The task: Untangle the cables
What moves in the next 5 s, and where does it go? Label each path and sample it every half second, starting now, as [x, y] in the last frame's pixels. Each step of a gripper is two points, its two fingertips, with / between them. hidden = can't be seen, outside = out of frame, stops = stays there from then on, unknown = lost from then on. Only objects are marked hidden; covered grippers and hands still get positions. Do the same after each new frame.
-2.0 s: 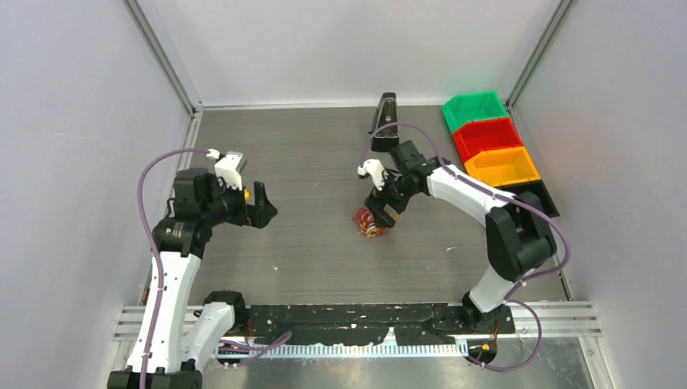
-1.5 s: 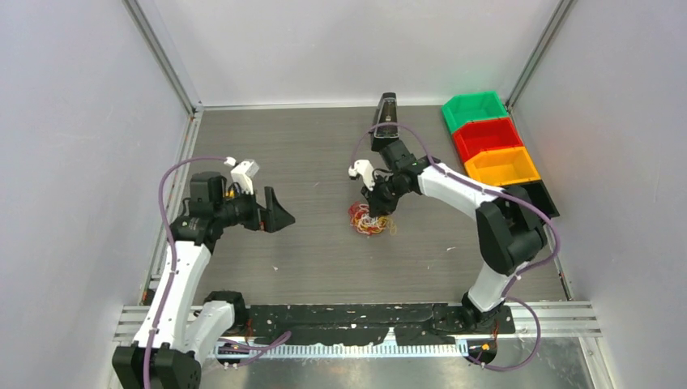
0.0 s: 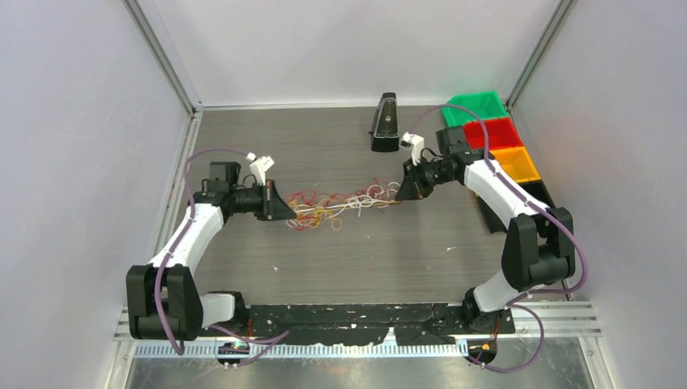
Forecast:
red cable: [312, 208] [315, 208] [318, 208] [321, 207] [316, 215] [316, 213] [297, 195] [279, 184] [308, 215] [307, 215] [302, 211]
red cable: [360, 198] [373, 201] [386, 204] [400, 207] [400, 211] [400, 213] [407, 211] [418, 205] [408, 201] [383, 207] [337, 202]
yellow cable: [327, 212] [330, 211] [332, 211] [334, 211] [331, 219] [338, 221] [362, 214] [373, 198] [338, 186] [321, 184] [305, 151]
white cable: [349, 203] [351, 208] [353, 214] [355, 219] [355, 224] [360, 224] [376, 215] [388, 203] [361, 200] [339, 197] [319, 170]
white cable: [365, 199] [368, 206] [371, 214] [375, 221] [376, 225] [379, 224] [391, 219] [403, 212] [389, 212] [366, 213] [353, 180]
dark brown cable: [367, 197] [375, 198] [382, 199] [389, 201] [389, 214] [393, 215] [402, 213] [412, 206] [400, 207] [382, 211] [347, 200]
dark brown cable: [355, 201] [368, 204] [381, 207] [394, 211] [395, 216] [396, 217] [404, 215] [415, 210] [406, 211] [379, 216] [336, 203]
robot's left gripper: [294, 214]/[294, 214] [285, 225]/[286, 225] [264, 210]/[265, 210] [303, 188]/[313, 192] [299, 208]/[311, 207] [308, 217]/[317, 215] [277, 189]/[277, 189] [269, 176]/[284, 182] [334, 190]/[338, 193] [303, 169]/[303, 169] [269, 131]/[270, 131]
robot's right gripper: [399, 198]/[399, 197] [419, 196]/[420, 195] [446, 187]/[447, 186] [403, 186]/[421, 174] [356, 203]/[368, 190] [329, 223]/[341, 212] [367, 206]/[369, 205] [376, 193]/[377, 193] [342, 187]/[342, 186] [363, 187]/[364, 186] [420, 192]/[421, 191]

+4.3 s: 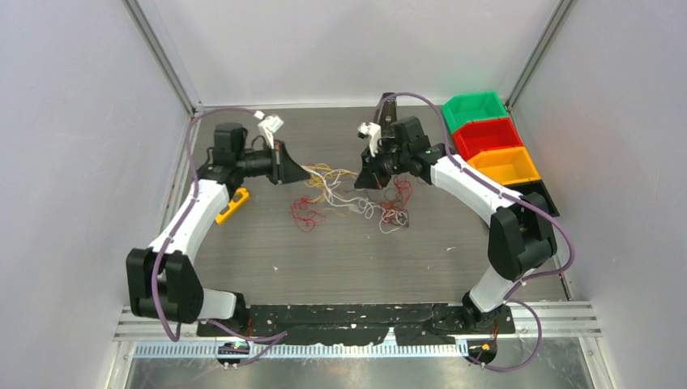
red cable: [307, 214] [304, 212] [301, 213] [299, 218] [298, 218] [297, 215] [300, 214] [310, 210] [365, 195] [362, 198] [346, 198]
red cable: [397, 201] [351, 204] [323, 202] [309, 205] [304, 208] [312, 212] [315, 210] [322, 203] [372, 193] [365, 196] [349, 196]
yellow cable: [326, 183] [310, 162] [304, 144] [303, 140] [320, 176] [348, 247] [341, 247] [341, 245] [362, 224] [355, 224] [346, 219]
white cable: [347, 198] [325, 179] [316, 165] [314, 161] [326, 187] [350, 239] [352, 239] [355, 235] [367, 226] [360, 221] [352, 212]
white cable: [379, 214] [356, 191] [356, 177] [363, 179] [371, 198] [377, 230] [376, 229] [375, 227] [389, 222] [385, 225] [377, 219]
dark brown cable: [392, 211] [358, 204] [345, 193] [348, 182] [351, 193] [355, 226] [362, 226] [374, 225] [388, 229] [380, 230] [369, 214]
dark brown cable: [394, 214] [349, 208] [325, 198] [313, 193] [311, 201] [321, 221] [323, 215] [330, 194] [372, 204] [360, 201] [347, 181]
robot's left gripper: [308, 174]/[309, 174] [269, 134]/[269, 135] [255, 95]/[255, 96] [258, 77]/[259, 78] [301, 130]/[311, 142] [305, 187]/[316, 187] [322, 200]/[324, 200] [294, 169]/[294, 169] [227, 113]/[227, 113] [308, 163]/[319, 174] [347, 181]/[351, 193]
robot's right gripper: [358, 185]/[358, 184] [415, 188]/[416, 188] [432, 186]/[433, 186] [444, 195]/[444, 195] [425, 197]/[441, 181] [368, 195]/[382, 183] [327, 205]/[340, 196] [355, 204]/[356, 203] [407, 199]/[408, 199] [370, 179]/[371, 178] [355, 171]/[355, 170]

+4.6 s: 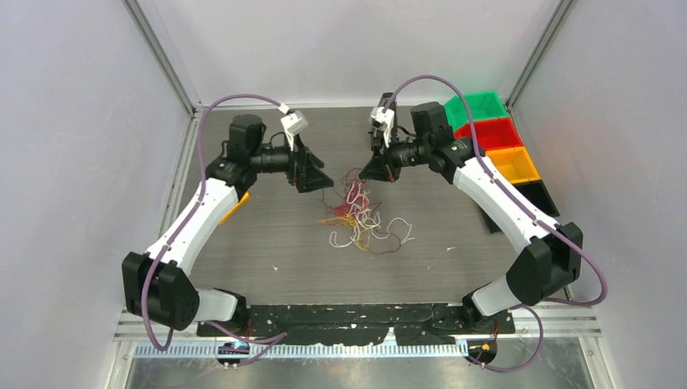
red cable: [353, 201] [344, 197] [334, 193] [308, 192] [299, 202] [307, 203] [302, 200] [294, 197] [304, 187] [319, 183] [323, 190]
red cable: [355, 199] [346, 195] [337, 191] [312, 191] [304, 201] [310, 201] [306, 199] [302, 194] [313, 185] [326, 182] [330, 187]
yellow cable: [350, 227] [344, 216] [338, 204] [314, 199] [298, 214] [297, 218] [293, 213] [312, 195] [337, 184] [338, 192] [337, 201]
white cable: [355, 220] [350, 209] [345, 197] [318, 195] [304, 208] [306, 209] [302, 206] [297, 187] [284, 155] [273, 138] [287, 144]
white cable: [381, 227] [375, 215] [368, 203] [345, 194] [334, 200] [335, 201] [329, 198] [329, 193] [338, 190] [341, 192] [339, 197]
dark brown cable: [375, 229] [367, 207] [359, 185] [332, 184] [328, 202] [327, 205] [334, 203] [365, 193] [406, 194] [415, 201] [410, 203]
dark brown cable: [349, 198] [347, 174] [345, 150] [329, 149] [308, 204] [312, 209] [308, 206] [294, 195] [293, 180] [303, 184] [310, 203]
robot's left gripper: [324, 166]/[334, 181] [346, 187]/[350, 196] [328, 195]/[328, 195] [296, 190]/[296, 190] [288, 209]/[289, 210] [291, 206]/[300, 207] [294, 210]/[308, 211] [258, 184]/[259, 184] [219, 113]/[220, 113] [176, 51]/[177, 51] [262, 88]/[262, 88]
robot's right gripper: [361, 175]/[361, 175] [352, 159]/[352, 159] [355, 107]/[355, 106] [357, 100]/[358, 99] [400, 130]/[414, 120] [342, 207]/[353, 194] [343, 200]/[348, 195] [428, 190]/[428, 190] [452, 203]/[452, 203] [457, 212]/[458, 211] [402, 189]/[419, 168]

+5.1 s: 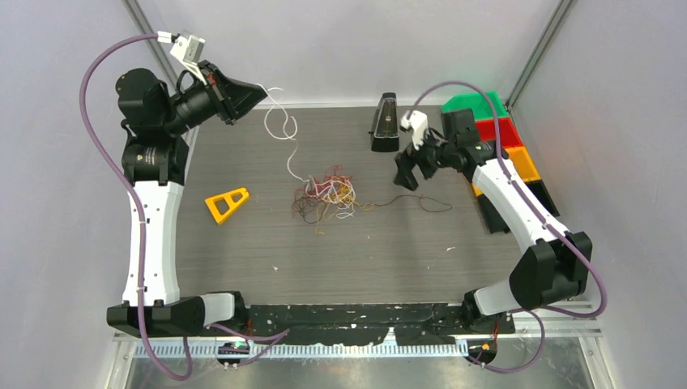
white cable: [292, 145] [286, 122] [275, 104] [257, 96] [248, 93] [256, 98] [304, 116] [354, 131] [393, 162] [429, 159] [469, 157]
dark brown cable: [413, 203] [414, 212] [414, 218] stops
dark brown cable: [311, 203] [313, 205] [316, 208] [319, 211] [321, 214] stops
robot's left gripper: [265, 88]/[265, 88] [264, 68]/[264, 69] [222, 1]/[223, 1] outside [206, 2]/[206, 2] [204, 7]/[205, 7] [251, 127]/[251, 127] [307, 158]/[309, 159] [344, 135]/[346, 137] [336, 132]/[351, 144] [333, 133]/[350, 146]
robot's right gripper: [394, 182]/[411, 161] [296, 178]/[304, 151] [304, 201]/[310, 190] [317, 218]/[328, 202] [302, 176]/[309, 148] [275, 153]/[275, 151] [300, 50]/[301, 49] [327, 83]/[327, 83] [374, 119]/[374, 118] [426, 112]/[427, 112] [493, 102]/[494, 102]

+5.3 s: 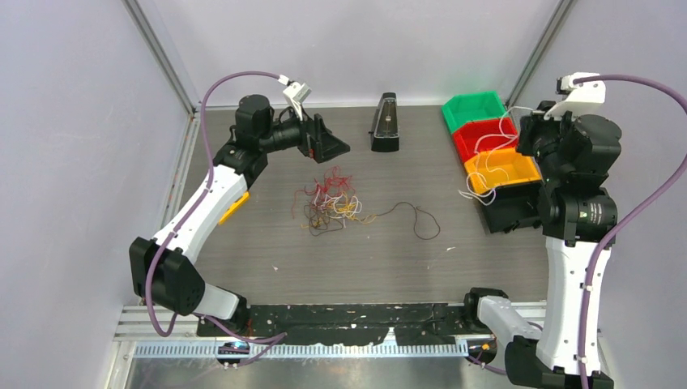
white cable: [492, 157] [514, 185] [525, 190] [520, 198] [515, 204] [510, 207] [507, 207] [508, 208] hidden hidden hidden
robot's left gripper: [333, 133]/[350, 146] [336, 133]/[352, 145] [335, 137]/[351, 149] [329, 140]/[344, 150] [326, 143]/[340, 151] [323, 150]/[338, 157] [320, 155]/[336, 162] [305, 166]/[323, 169] [308, 197]/[323, 197] [310, 203]/[323, 202] [312, 214]/[319, 212]
robot's right gripper: [525, 117]/[526, 118] [561, 133]/[562, 134] [573, 143]/[574, 143] [568, 144]/[570, 144] [537, 193]/[538, 193] [525, 206]/[526, 206] [522, 202]/[546, 199] [483, 168]/[509, 157] [382, 211]/[394, 195] [378, 223]/[384, 206] [349, 214]/[354, 200]

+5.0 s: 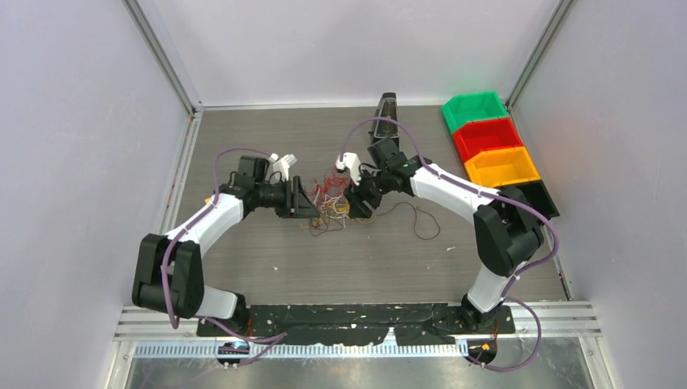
yellow cable: [342, 213] [342, 213] [342, 213] [343, 211] [343, 211] [343, 211] [343, 211] [341, 211] [330, 212] stops
dark brown cable: [412, 219] [412, 219] [412, 219] [412, 219] [412, 219] [412, 219] [412, 219] [410, 219] [390, 219] [384, 219] [384, 219]
dark brown cable: [322, 217] [322, 217] [324, 217] [313, 191] [292, 138] [287, 121] [285, 116] [280, 109] [305, 128] [330, 135] [338, 157]
robot's left gripper: [312, 215]/[319, 213] [313, 215]/[318, 213] [314, 220]/[315, 219] [309, 165]/[309, 166] [253, 52]/[254, 53] [246, 37]/[246, 38] [246, 30]/[246, 31] [235, 38]/[236, 38] [266, 130]/[266, 130] [302, 158]/[303, 158] [323, 136]/[323, 136]
robot's right gripper: [351, 216]/[357, 201] [338, 204]/[348, 191] [334, 208]/[344, 194] [342, 208]/[348, 200] [345, 208]/[349, 201] [346, 195]/[358, 175] [313, 193]/[322, 170] [302, 166]/[302, 165] [311, 85]/[312, 84] [327, 75]/[327, 74] [341, 143]/[342, 143]

